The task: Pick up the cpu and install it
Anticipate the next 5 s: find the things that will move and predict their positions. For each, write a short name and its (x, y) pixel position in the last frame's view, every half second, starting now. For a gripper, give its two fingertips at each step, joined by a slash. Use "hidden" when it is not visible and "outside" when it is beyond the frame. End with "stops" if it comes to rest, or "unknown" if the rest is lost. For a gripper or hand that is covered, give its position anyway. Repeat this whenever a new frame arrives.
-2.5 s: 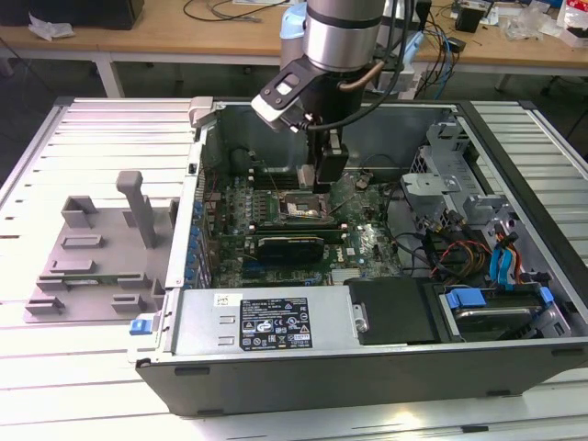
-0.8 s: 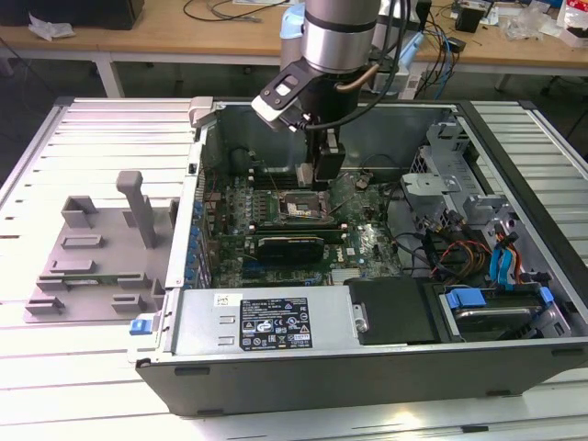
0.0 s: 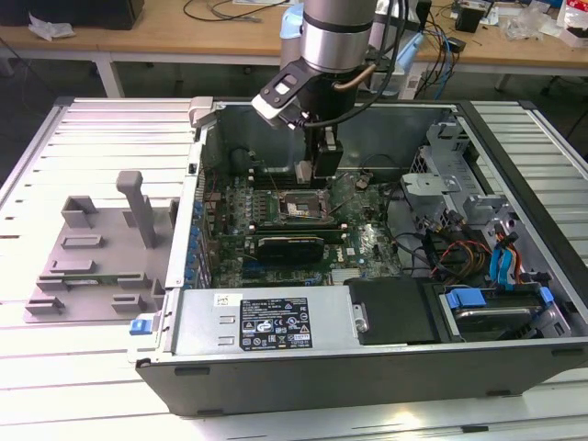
silver square CPU: (311, 172) (311, 174) (310, 176) (310, 178) (309, 180) (308, 182) (308, 183) (307, 185) (307, 186) (307, 187) (306, 191)
gripper: (315, 189)/(311, 169) (314, 190)/(310, 170) (314, 193)/(308, 173) (313, 195)/(308, 175) (313, 197)/(308, 178) (313, 199)/(308, 180) (312, 201)/(307, 182) (312, 203)/(307, 183) (311, 203)/(306, 184) (311, 204)/(306, 185) (310, 208)/(305, 189)

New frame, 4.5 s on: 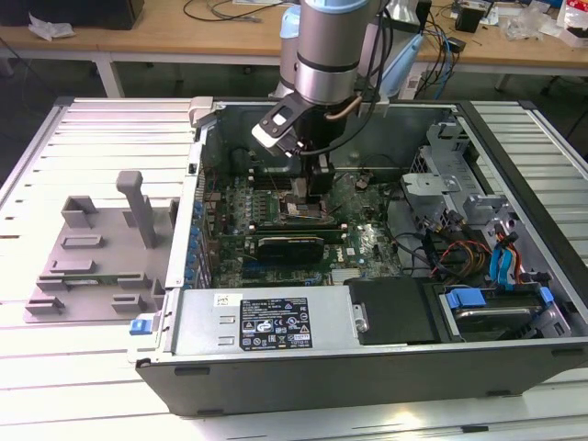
silver square CPU: (307, 187) (306, 191) (305, 194) (304, 198) (303, 201) stops
gripper: (311, 204)/(306, 185) (310, 208)/(305, 189) (308, 212)/(304, 193) (306, 215)/(303, 196) (305, 218)/(302, 199) (305, 219)/(302, 200) (305, 220)/(302, 198) (305, 219)/(301, 197) (304, 219)/(301, 197) (304, 218)/(301, 196) (304, 213)/(302, 193)

